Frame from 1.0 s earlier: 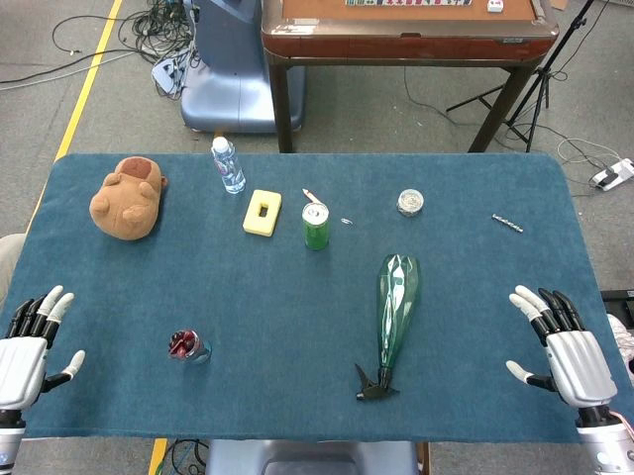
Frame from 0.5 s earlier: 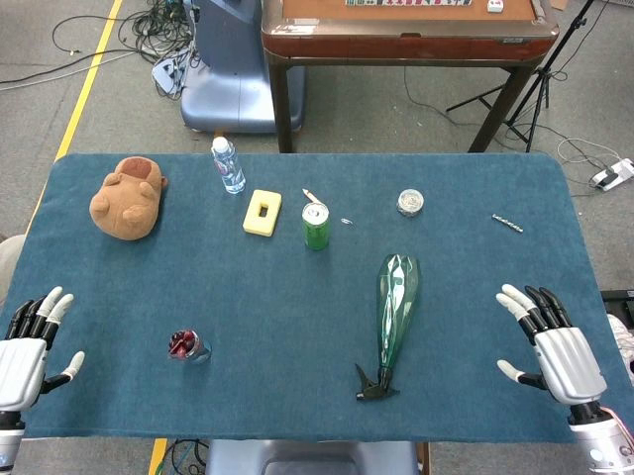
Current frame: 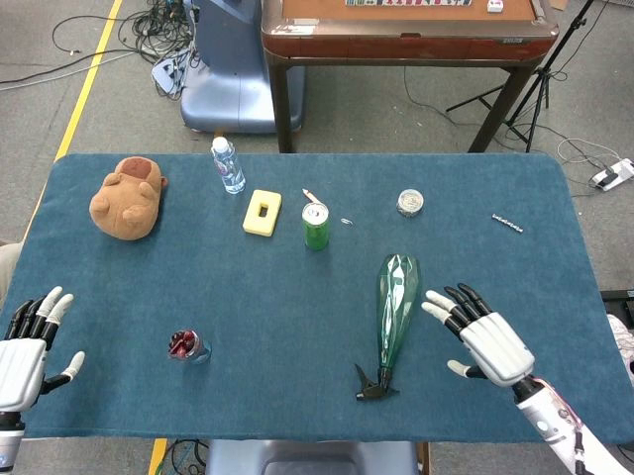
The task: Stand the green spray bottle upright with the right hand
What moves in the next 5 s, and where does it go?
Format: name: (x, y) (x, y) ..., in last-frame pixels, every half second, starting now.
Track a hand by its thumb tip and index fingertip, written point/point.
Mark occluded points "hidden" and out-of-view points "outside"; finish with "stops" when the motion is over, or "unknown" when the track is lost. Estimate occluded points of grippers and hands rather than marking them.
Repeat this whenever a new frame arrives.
green spray bottle: (394, 319) (394, 319) (393, 317) (389, 310) (385, 301) (387, 299) (385, 293) (388, 286) (389, 283) (386, 290) (385, 291)
left hand: (81, 354)/(71, 296) (77, 356)/(67, 298) (75, 357)/(64, 299) stops
right hand: (450, 363)/(423, 305) (417, 363)/(376, 317) (398, 363)/(352, 329) (374, 353)/(336, 326) (368, 344)/(339, 321) (371, 334)/(351, 314) (368, 314)/(356, 291) (380, 290)/(372, 268) (390, 279)/(381, 260) (388, 291)/(379, 261) (386, 301)/(379, 256)

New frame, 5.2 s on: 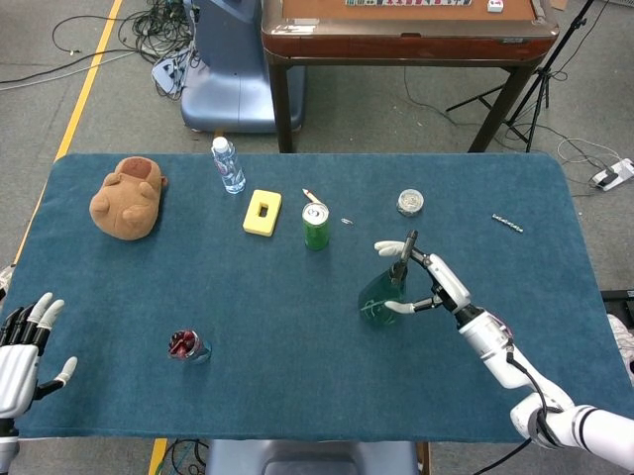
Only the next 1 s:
right hand: (386, 304)/(379, 253) (396, 314)/(390, 242) (436, 326)/(430, 253)

